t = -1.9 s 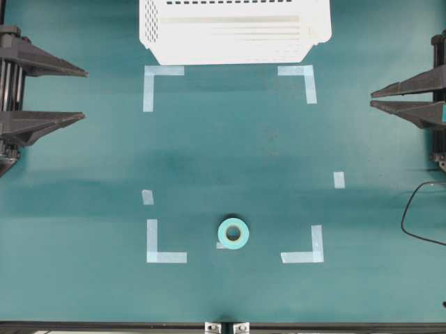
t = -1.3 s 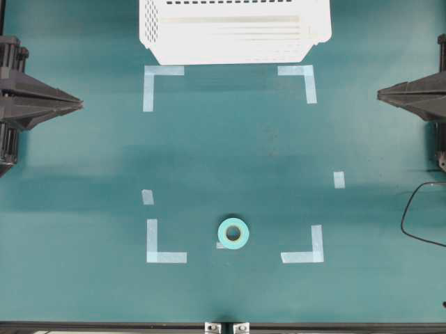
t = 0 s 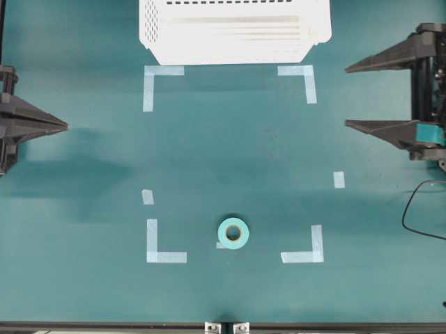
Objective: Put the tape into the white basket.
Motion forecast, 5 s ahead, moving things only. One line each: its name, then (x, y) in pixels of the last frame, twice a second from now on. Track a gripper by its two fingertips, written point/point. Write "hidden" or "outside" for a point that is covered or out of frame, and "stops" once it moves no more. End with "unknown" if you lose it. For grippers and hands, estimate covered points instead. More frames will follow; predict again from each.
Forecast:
right gripper: (345, 70)/(345, 122) (309, 87)/(311, 137) (282, 111)/(286, 158) (257, 132)/(264, 176) (247, 148)/(256, 190) (242, 165)/(253, 204) (236, 181)/(249, 218) (234, 194)/(248, 230) (232, 207)/(245, 242) (229, 213)/(242, 248) (228, 216)/(241, 251)

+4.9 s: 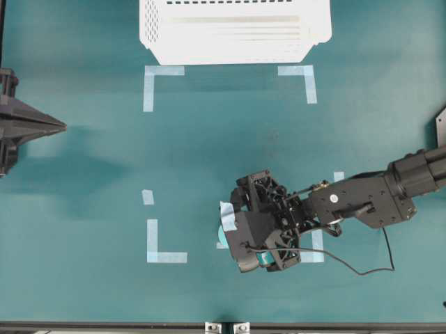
teal tape roll: (233, 233) (233, 233) (233, 233) (232, 234) (238, 230) (246, 219) (252, 201) (252, 161) (259, 89) (273, 30) (282, 0)
right gripper: (228, 216)/(241, 250) (227, 216)/(240, 251) (227, 218)/(239, 250) (227, 219)/(238, 249) (232, 214)/(243, 245) (240, 202)/(251, 236) (247, 183)/(257, 219) (248, 143)/(255, 180) (259, 70)/(257, 108) (277, 18)/(267, 47) (289, 0)/(274, 16)

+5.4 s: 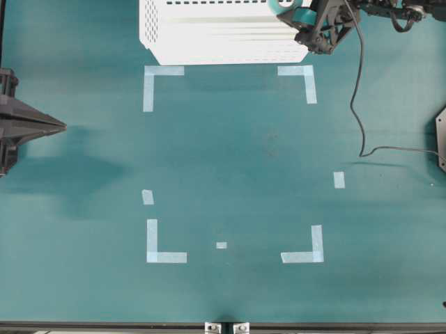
teal tape roll: (285, 0) (274, 20) (268, 33) stops
right gripper: (292, 0)/(277, 16) (297, 0)/(279, 18) (315, 12)/(300, 45) (330, 53)/(323, 98) (342, 91)/(343, 138) (361, 98)/(366, 147) (382, 102)/(385, 147) (383, 110)/(386, 153) (382, 116)/(385, 156) (382, 120)/(386, 160) (383, 122)/(387, 163)

